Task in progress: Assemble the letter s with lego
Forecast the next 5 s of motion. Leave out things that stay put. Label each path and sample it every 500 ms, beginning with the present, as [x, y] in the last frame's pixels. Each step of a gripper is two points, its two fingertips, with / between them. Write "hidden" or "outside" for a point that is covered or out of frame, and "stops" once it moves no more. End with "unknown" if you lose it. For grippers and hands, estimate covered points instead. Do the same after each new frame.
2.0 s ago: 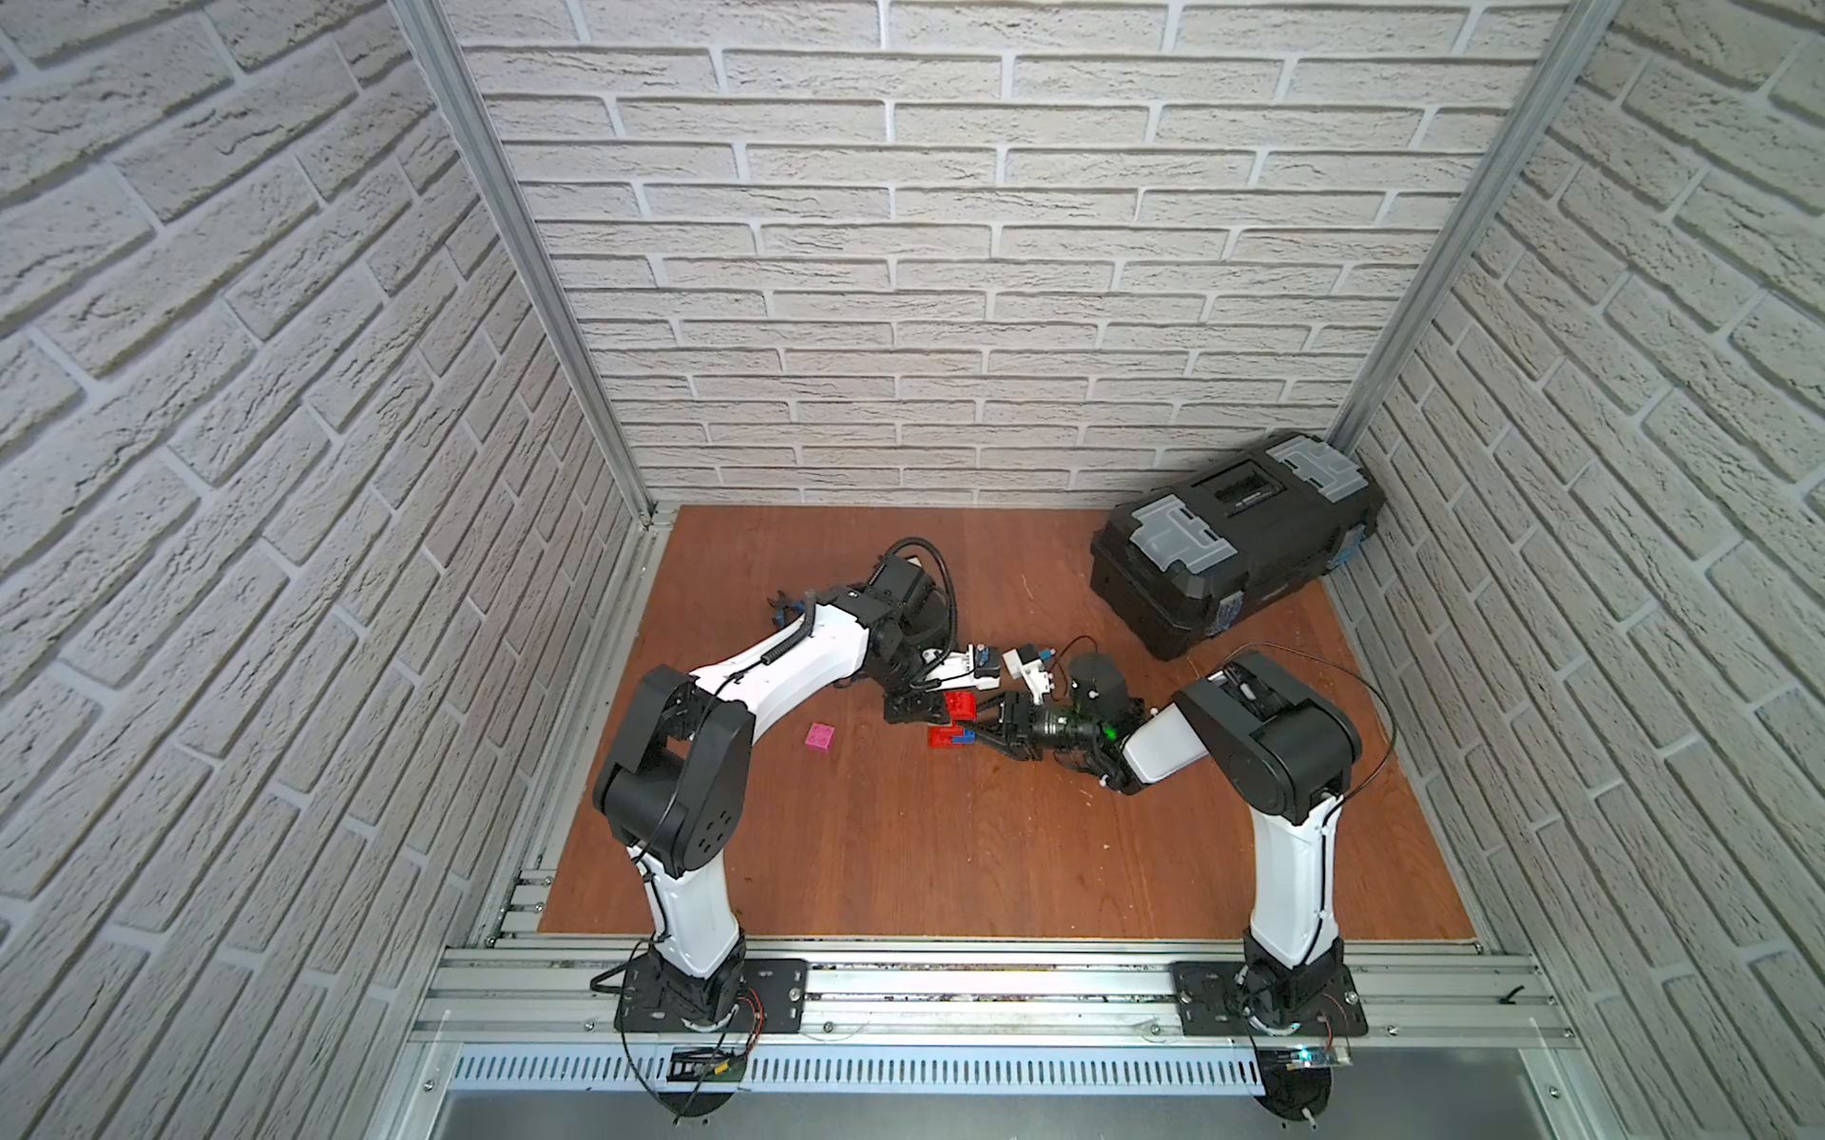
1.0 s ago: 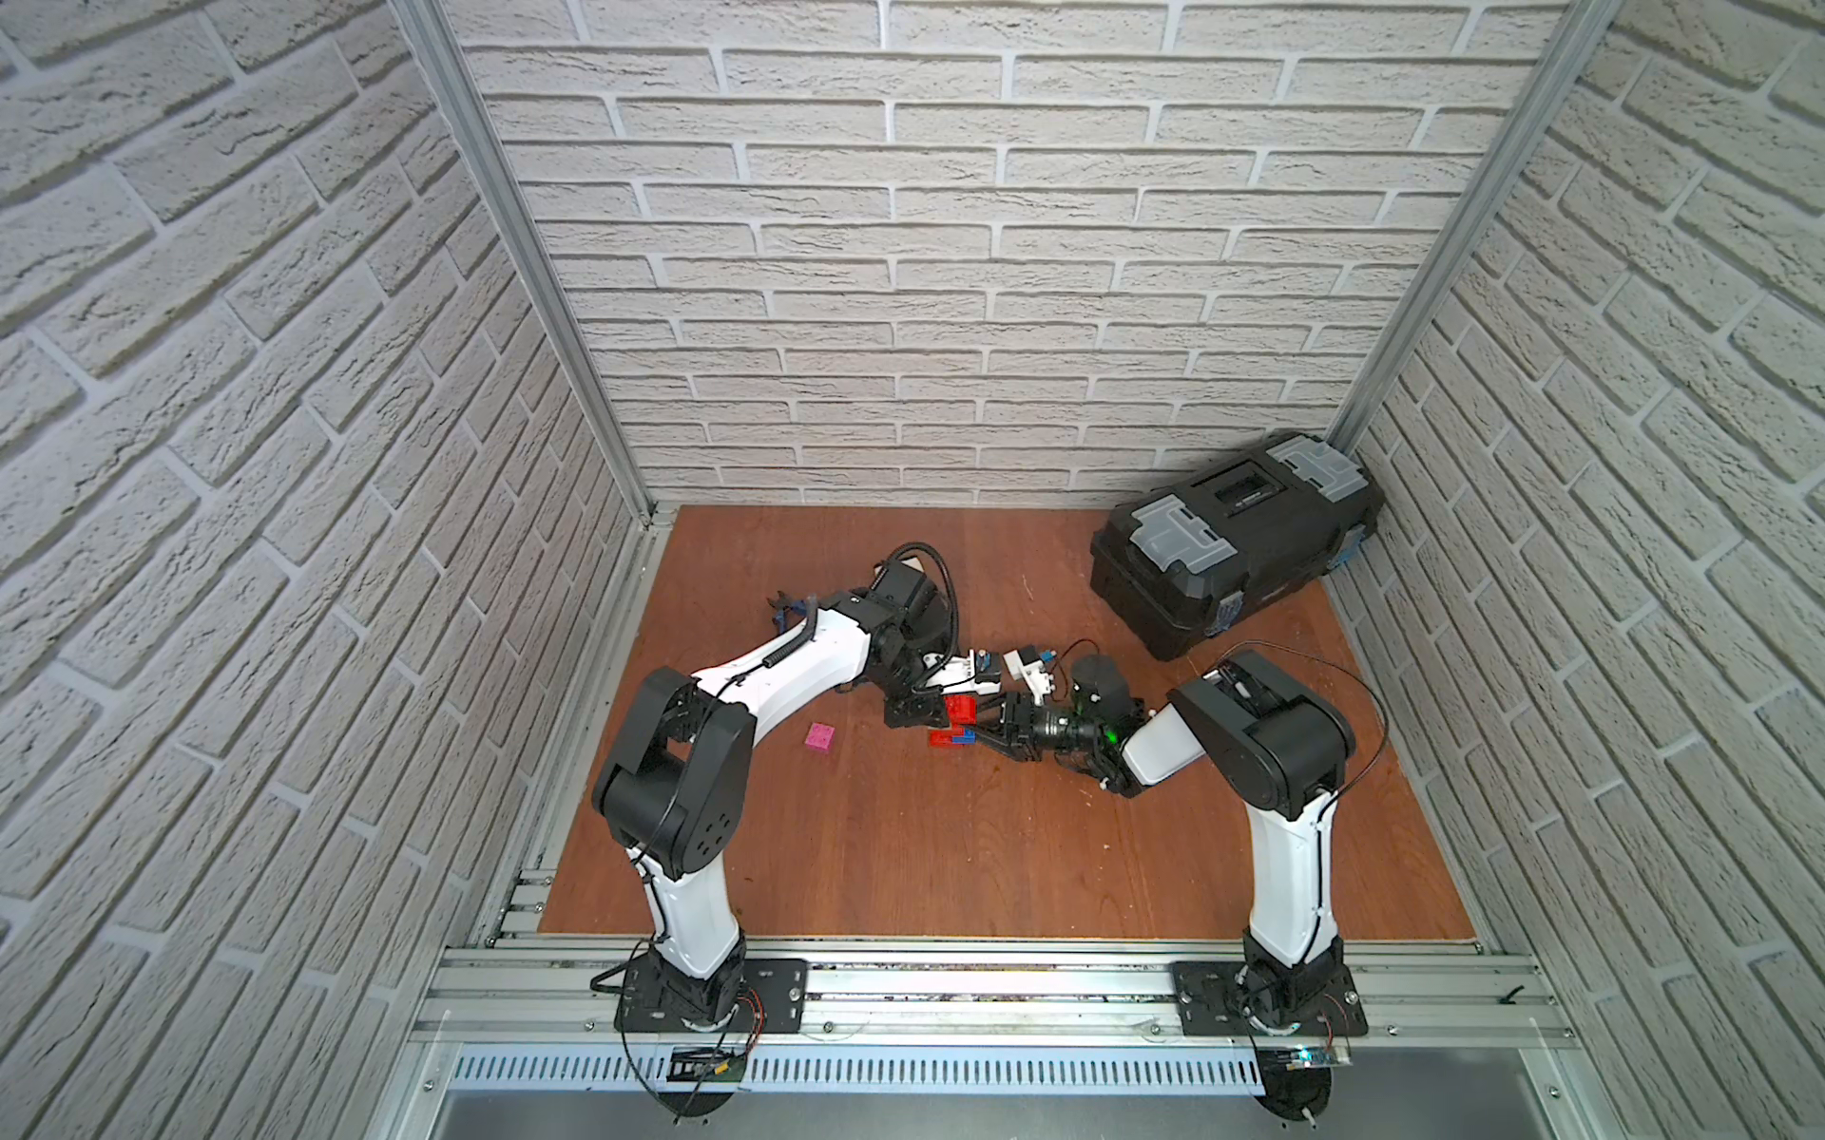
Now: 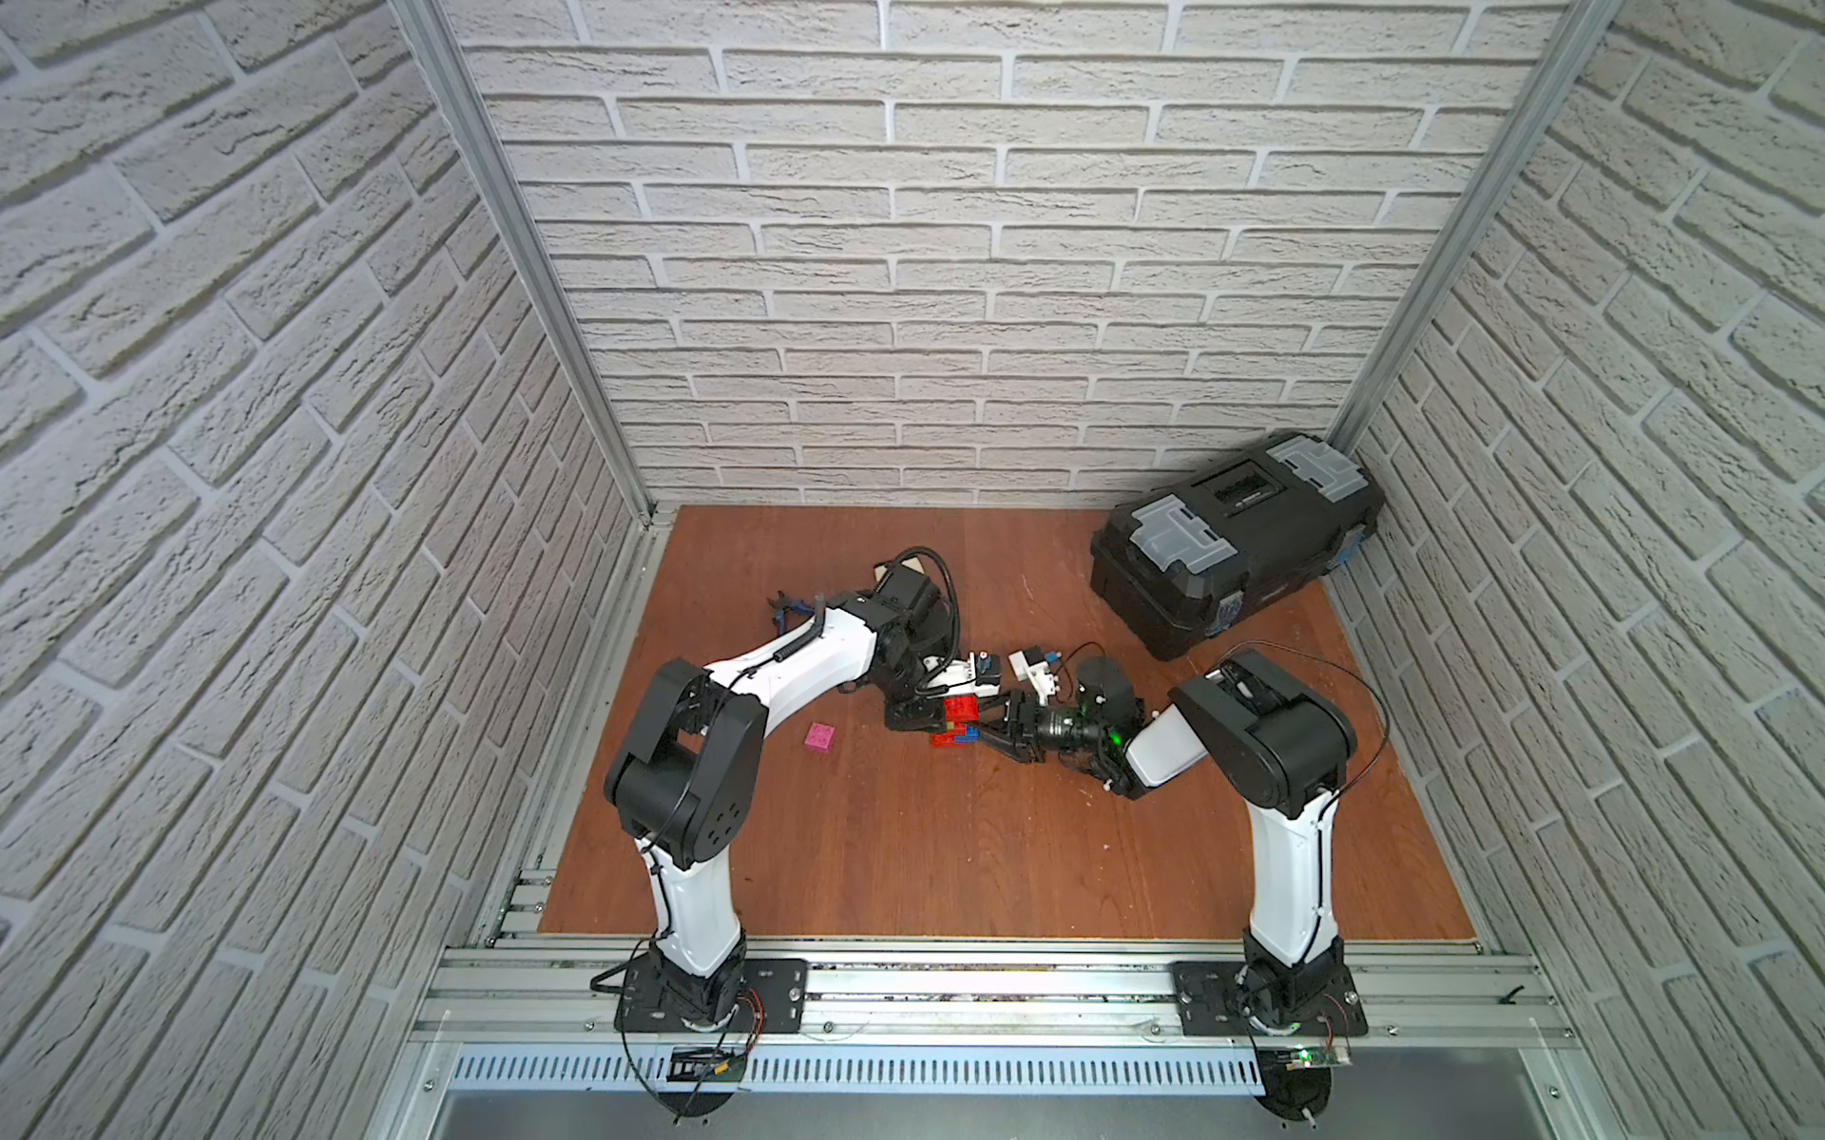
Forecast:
red and blue lego piece: [955, 735] [955, 735] [955, 735] [955, 735] [955, 735] [955, 735] [953, 734] [949, 731] [941, 737] [924, 754] [909, 749]
robot's left gripper: [941, 703]/[942, 731] [941, 702]/[943, 732] [940, 696]/[944, 741] [930, 661]/[941, 721] [915, 666]/[930, 731] [908, 666]/[924, 731] [908, 667]/[924, 731] [907, 669]/[924, 732] [902, 668]/[921, 730] [873, 648]/[906, 705] [859, 648]/[899, 697]
robot's right gripper: [964, 716]/[974, 733] [968, 716]/[978, 732] [981, 725]/[994, 734] [985, 752]/[1004, 735] [961, 748]/[979, 712] [957, 747]/[969, 717] [954, 748]/[963, 723] [952, 744]/[959, 725] [948, 745]/[954, 728] [935, 764]/[943, 757] [917, 751]/[925, 756]

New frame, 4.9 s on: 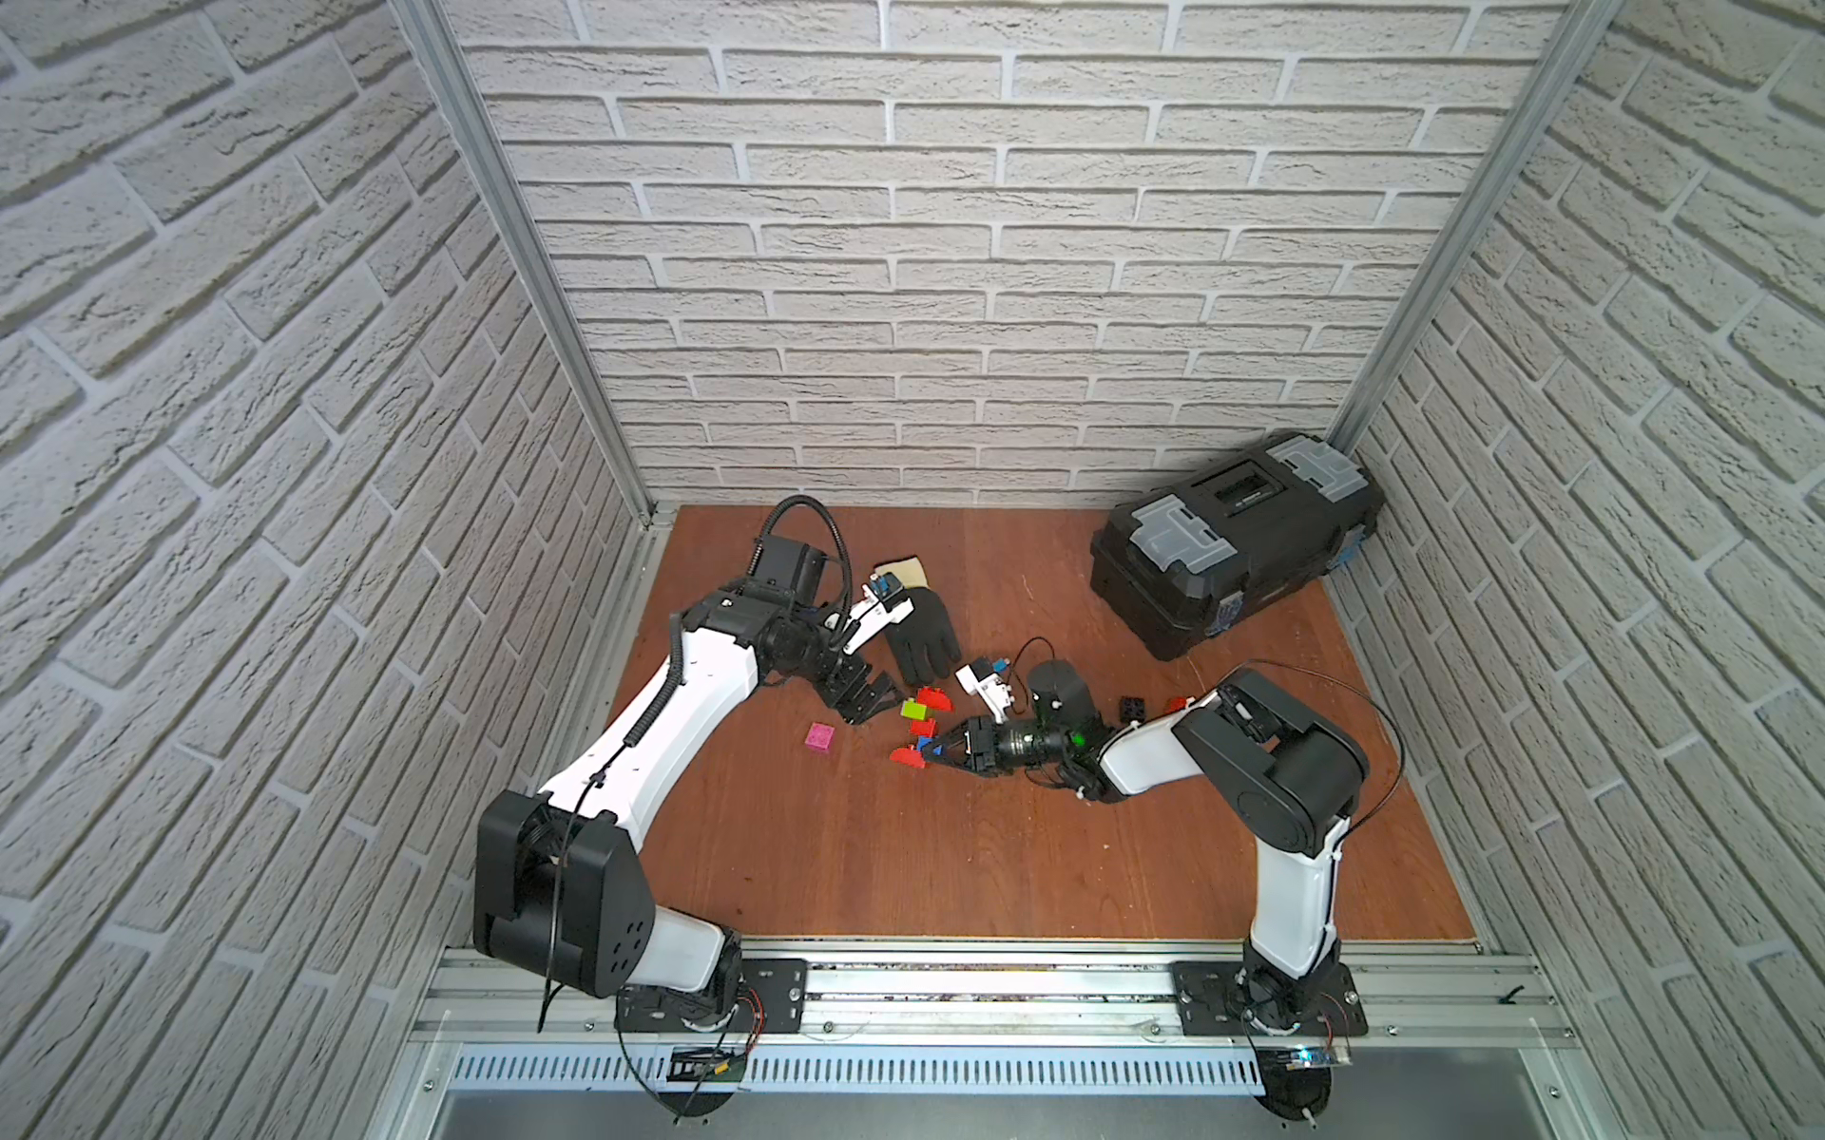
robot's left gripper: [861, 648]/[900, 699] [851, 642]/[892, 689] [844, 640]/[887, 684] [843, 640]/[886, 684] [842, 640]/[886, 683] [842, 643]/[886, 686] [825, 643]/[868, 681] [813, 645]/[848, 678] [816, 640]/[844, 670] [824, 649]/[837, 664] [839, 643]/[852, 659]
robot's right gripper: [922, 754]/[930, 757] [901, 747]/[909, 756] [886, 738]/[895, 748] [886, 740]/[899, 753] [892, 746]/[914, 757] [919, 749]/[948, 756] [979, 704]/[1018, 697] [1026, 698]/[1071, 687] [1045, 698]/[1091, 688] [1056, 692]/[1102, 685] [1063, 694]/[1109, 690]

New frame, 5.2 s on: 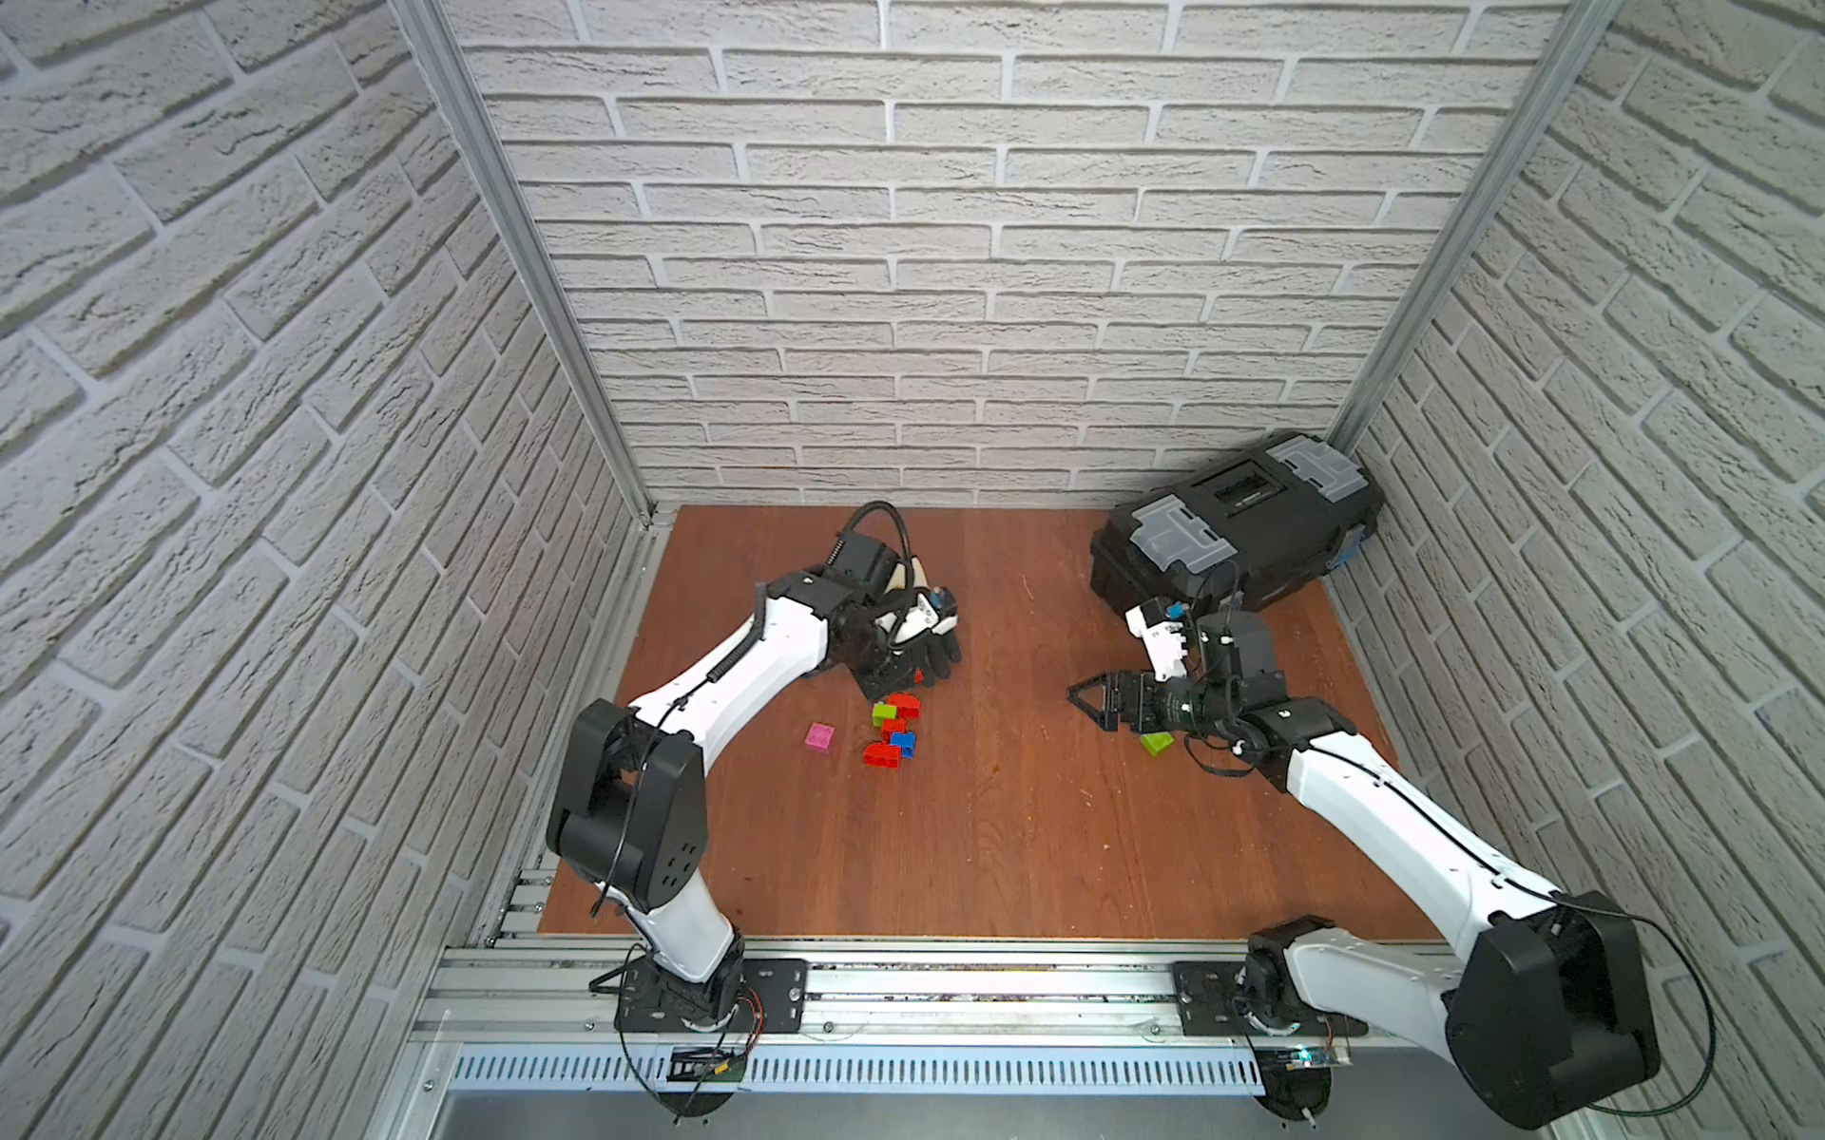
robot's left gripper: [896, 665]/[908, 684] [966, 730]/[972, 751] [978, 739]/[982, 760] [983, 736]/[986, 761] [981, 726]/[983, 774] [908, 701]/[913, 753] [833, 703]/[836, 754] [826, 714]/[826, 754] [822, 726]/[823, 752] [821, 731]/[822, 752] [841, 717]/[850, 737]
robot's right gripper: [1070, 693]/[1117, 691] [1077, 721]/[1123, 719] [1080, 732]/[1128, 730] [1080, 732]/[1128, 730] [1079, 730]/[1126, 728] [1074, 730]/[1117, 727] stops

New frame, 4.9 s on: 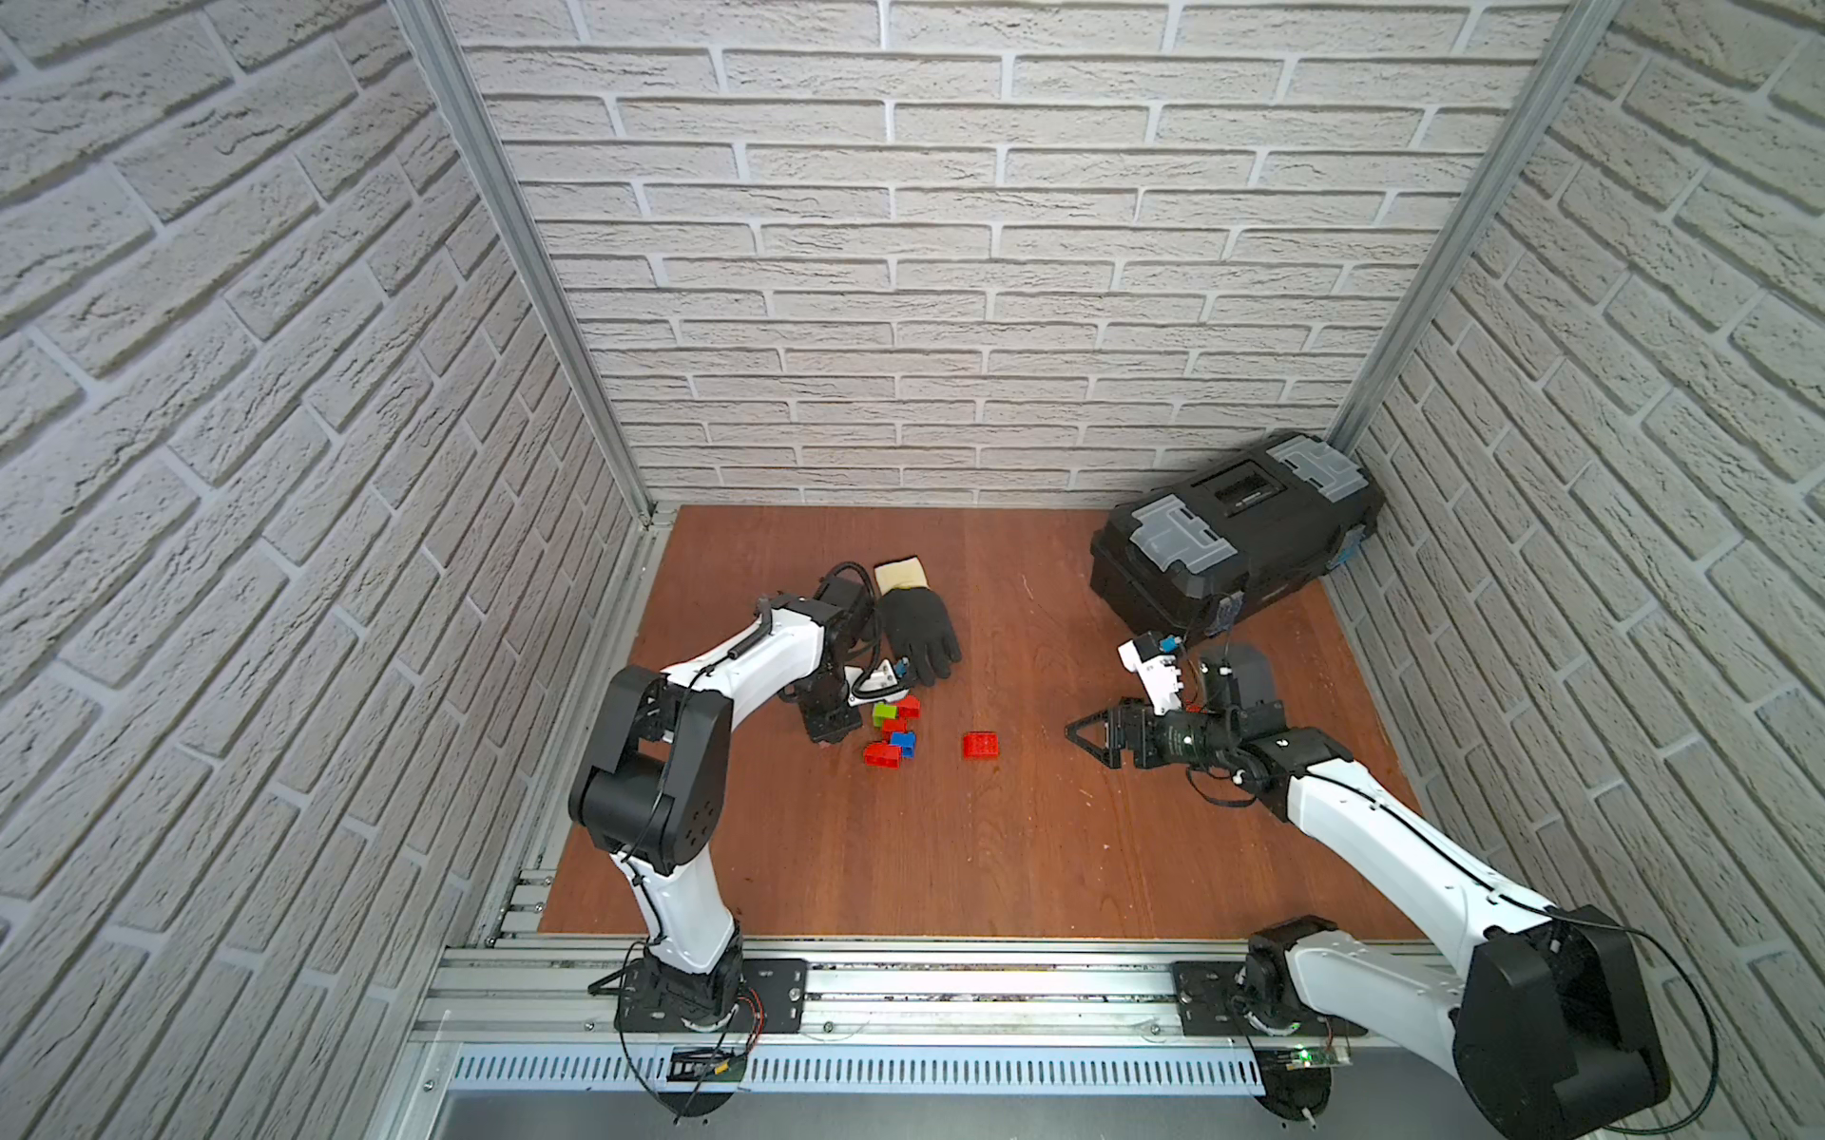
pink lego brick: hidden hidden [932, 727] [970, 727] [998, 738] stops
robot's left gripper: [831, 721]/[838, 741] [878, 712]/[895, 728] [928, 715]/[950, 724] [966, 717]/[989, 722] [991, 731]/[1014, 734] stops
robot's right gripper: [1068, 731]/[1107, 726] [1067, 730]/[1105, 727] [1068, 744]/[1106, 745] [1067, 753]/[1103, 755] [1064, 758]/[1098, 760] stops

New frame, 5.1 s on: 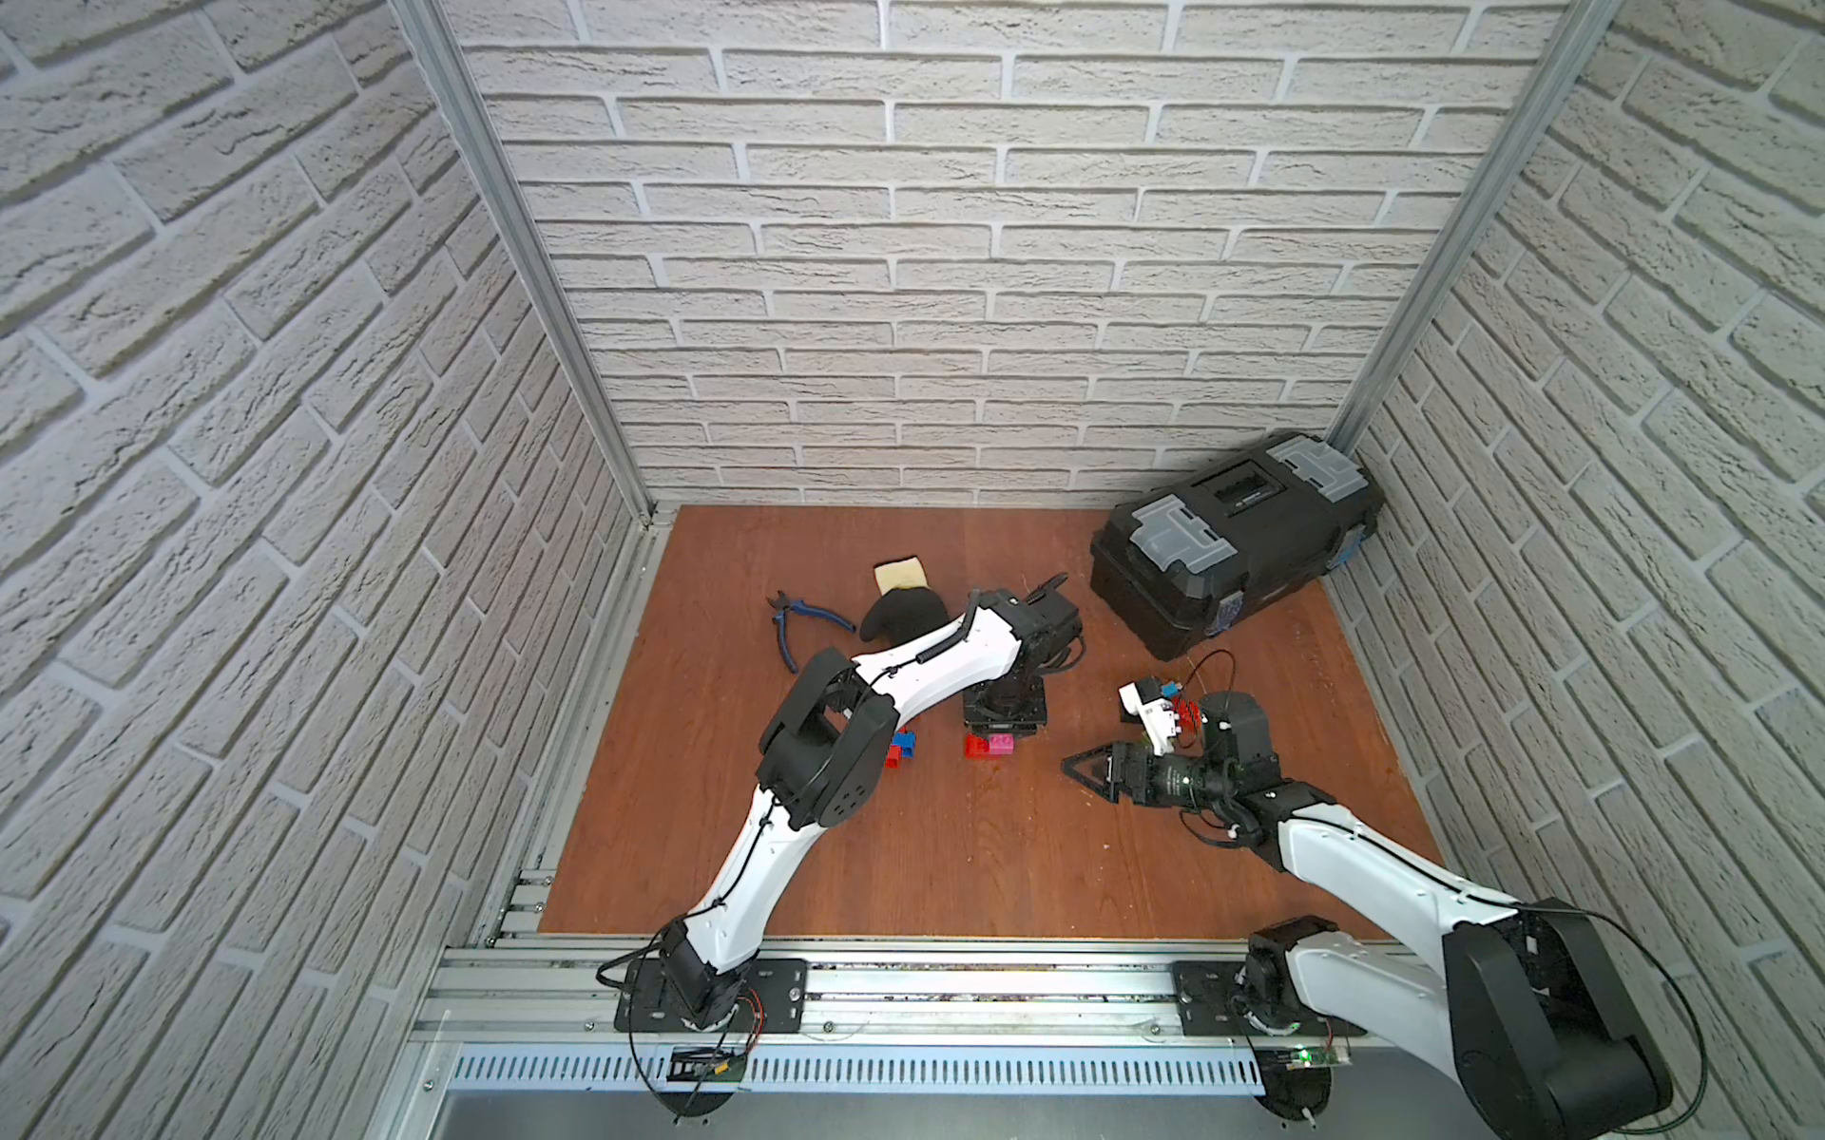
black lego brick: [1132, 710] [1132, 710] [1132, 710] [1132, 710] [1132, 710] [1132, 710] [1132, 710] [1129, 711] [1111, 715] [1016, 711] [982, 724]
robot's left gripper: [988, 736]/[1015, 735] [979, 716]/[1030, 718] [951, 689]/[1009, 695] [943, 675]/[1005, 679] [931, 679]/[991, 680] [930, 682]/[990, 683] [930, 682]/[990, 684] [927, 686]/[987, 688] [889, 688]/[950, 685] [865, 706]/[924, 700] [847, 720]/[906, 711]
robot's right gripper: [1063, 766]/[1092, 771] [1073, 758]/[1109, 760] [1107, 738]/[1162, 731] [1138, 738]/[1191, 718] [1146, 749]/[1184, 731] [1144, 736]/[1171, 722] [1146, 738]/[1168, 727] [1146, 739]/[1166, 730] [1108, 733]/[1130, 729] [1015, 720]/[1038, 718] [975, 720]/[998, 718]

